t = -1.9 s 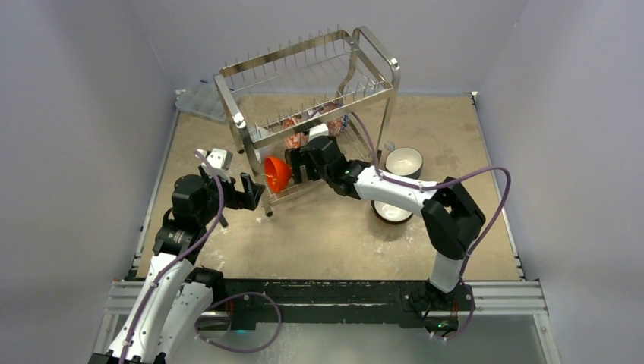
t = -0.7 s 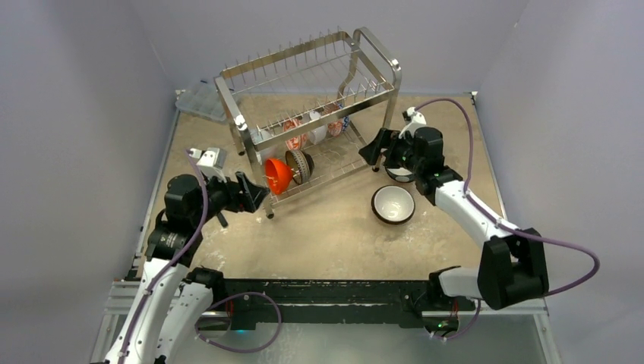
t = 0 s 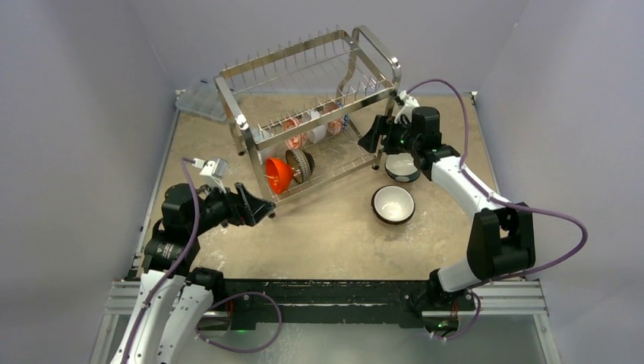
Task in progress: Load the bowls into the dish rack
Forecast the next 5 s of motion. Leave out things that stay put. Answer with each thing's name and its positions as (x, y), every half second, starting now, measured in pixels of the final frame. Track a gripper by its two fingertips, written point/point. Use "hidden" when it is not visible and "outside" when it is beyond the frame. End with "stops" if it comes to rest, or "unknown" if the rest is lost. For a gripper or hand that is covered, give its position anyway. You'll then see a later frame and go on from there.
beige bowl with white interior: (393, 204) (393, 204) (391, 203) (388, 202) (373, 207) (336, 222) (304, 238) (294, 243) (295, 242) stops
dark bowl with tan interior: (392, 205) (392, 205) (390, 205) (386, 204) (371, 209) (334, 224) (303, 240) (295, 245) stops
robot's left gripper: (256, 200)/(274, 203) (260, 198)/(278, 201) (258, 190)/(277, 196) (258, 187)/(277, 194) (261, 195)/(279, 200) (263, 209)/(280, 209) (263, 234)/(278, 229) (272, 242)/(281, 239) (275, 243)/(277, 243) (276, 239)/(278, 239) (274, 237)/(275, 237)
robot's right gripper: (358, 142)/(379, 142) (363, 170)/(384, 168) (388, 187)/(412, 195) (398, 202)/(411, 208) (387, 208)/(389, 209) (345, 219)/(347, 219) (312, 230)/(317, 228) (291, 235)/(308, 225) (297, 233)/(314, 225) (301, 225)/(317, 218) (281, 212)/(290, 208)

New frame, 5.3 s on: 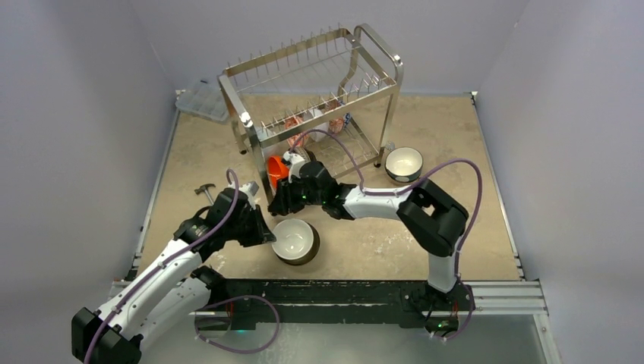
beige bowl with white interior: (293, 239) (294, 234) (297, 224) (298, 230) (295, 241) (295, 242) stops
robot's left gripper: (273, 238)/(275, 238) (273, 237)/(275, 237) (278, 221)/(279, 221) (286, 202)/(287, 202) (279, 218)/(286, 216) (269, 240)/(282, 237) (276, 246)/(280, 246) (272, 248)/(275, 247) (269, 242)/(277, 241) stops
robot's right gripper: (269, 207)/(277, 203) (268, 197)/(280, 192) (309, 197)/(324, 191) (329, 220)/(336, 220) (324, 219)/(335, 218) stops

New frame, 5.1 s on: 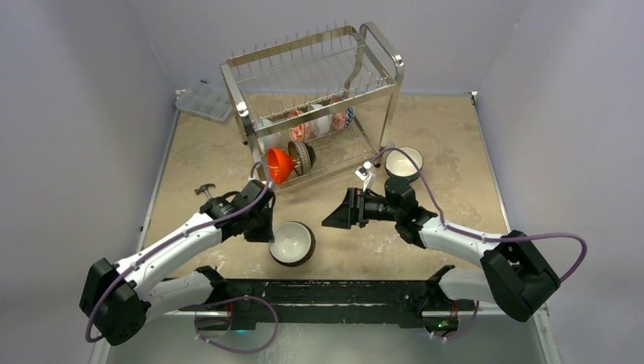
beige bowl with white interior: (290, 242) (298, 241) (299, 241) (296, 238) (298, 231) (300, 223) (301, 212) (306, 210) (309, 213) (315, 219) (313, 219)
robot's left gripper: (272, 239)/(273, 239) (280, 235)/(281, 235) (280, 241)/(283, 241) (282, 240)/(285, 240) (283, 236)/(284, 235) (287, 225)/(288, 224) (287, 210)/(288, 210) (294, 209)/(295, 209) (294, 206)/(300, 206) (286, 203)/(307, 202) (304, 218)/(307, 218)
robot's right gripper: (322, 222)/(333, 220) (322, 225)/(331, 223) (310, 244)/(320, 242) (308, 243)/(317, 242) (307, 235)/(318, 231) (306, 223)/(320, 216) (306, 216)/(317, 210) (306, 218)/(314, 216) (308, 218)/(314, 217) (315, 213)/(322, 212) (315, 216)/(322, 216)

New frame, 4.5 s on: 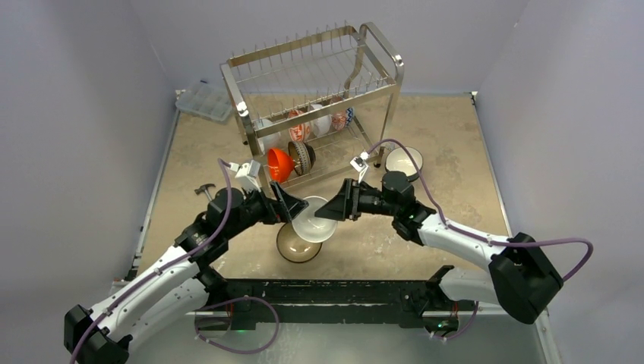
beige bowl with white interior: (315, 219) (313, 219) (309, 215) (308, 215) (308, 216) (311, 220) (319, 214) (324, 173) (336, 149) (331, 147) (323, 150)
robot's left gripper: (286, 203)/(307, 202) (304, 218)/(307, 218) (302, 213)/(304, 213) (303, 214)/(305, 214) (301, 213)/(303, 213) (292, 206)/(311, 207) (273, 198)/(291, 194) (251, 194)/(273, 189) (243, 190)/(268, 190) stops
robot's right gripper: (315, 213)/(322, 212) (315, 216)/(322, 216) (313, 213)/(321, 213) (311, 216)/(318, 216) (312, 217)/(317, 217) (315, 222)/(321, 222) (320, 216)/(328, 217) (324, 176)/(335, 176) (332, 151)/(348, 151) (326, 151)/(344, 149) (319, 152)/(337, 147)

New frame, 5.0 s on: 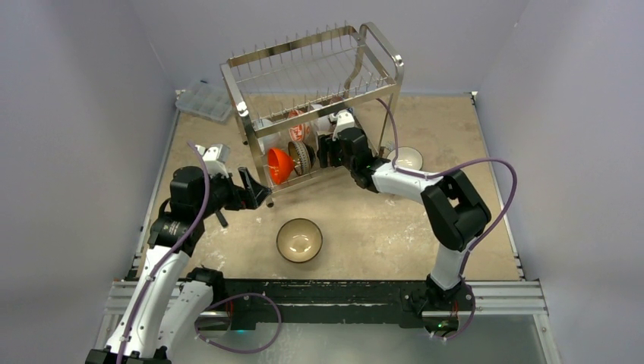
beige bowl with white interior: (322, 150) (320, 149) (333, 156) (341, 160) (342, 162) (342, 160) (332, 153) stops
metal dish rack: (312, 111) (312, 111) (326, 119) (337, 123) (337, 122) (336, 119) (325, 112) stops
dark bowl with white interior: (404, 164) (404, 164) (416, 168) (425, 172) stops
brown patterned bowl: (301, 158) (301, 158) (312, 167) (321, 172) (321, 172) (320, 168) (310, 159) stops
robot's left gripper: (246, 188)/(270, 189) (246, 189)/(270, 190) (247, 190)/(271, 191) (258, 188)/(277, 191) (275, 162)/(291, 173) (288, 154)/(292, 156) (262, 142)/(267, 144) (224, 168)/(255, 163) (255, 229)/(277, 219) (279, 245)/(290, 238) (286, 247)/(287, 246)
robot's right gripper: (319, 152)/(337, 147) (318, 149)/(343, 142) (339, 166)/(363, 161) (333, 173)/(351, 168) (329, 189)/(340, 186) (335, 203)/(345, 201) (337, 207)/(350, 205) (342, 201)/(358, 199) (342, 200)/(359, 199) (340, 201)/(355, 199) (339, 204)/(353, 203)

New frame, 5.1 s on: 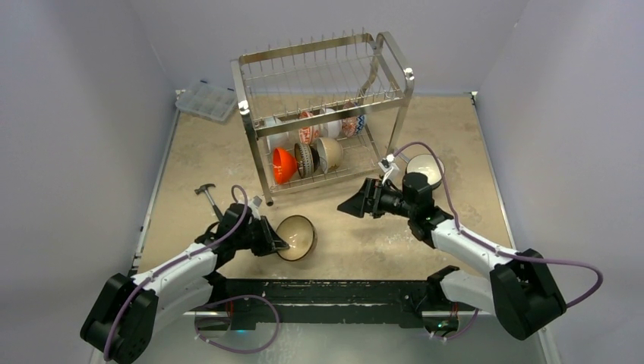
dark bowl with tan interior: (295, 237) (305, 234) (313, 230) (314, 224) (317, 221) (326, 211) (335, 200) (344, 179) (353, 158) (363, 145) (357, 150)
robot's left gripper: (286, 246)/(288, 245) (294, 240)/(296, 239) (305, 232)/(307, 231) (306, 224)/(308, 224) (303, 220)/(312, 219) (295, 209)/(313, 207) (277, 200)/(290, 195) (269, 200)/(286, 198) stops
robot's right gripper: (338, 206)/(352, 205) (326, 225)/(335, 225) (319, 226)/(327, 227) (317, 228)/(321, 230) (316, 229)/(323, 230) (328, 223)/(338, 226) (335, 204)/(345, 207) (340, 176)/(351, 180) (350, 161)/(363, 166) (359, 148)/(376, 152) (370, 145)/(372, 145)

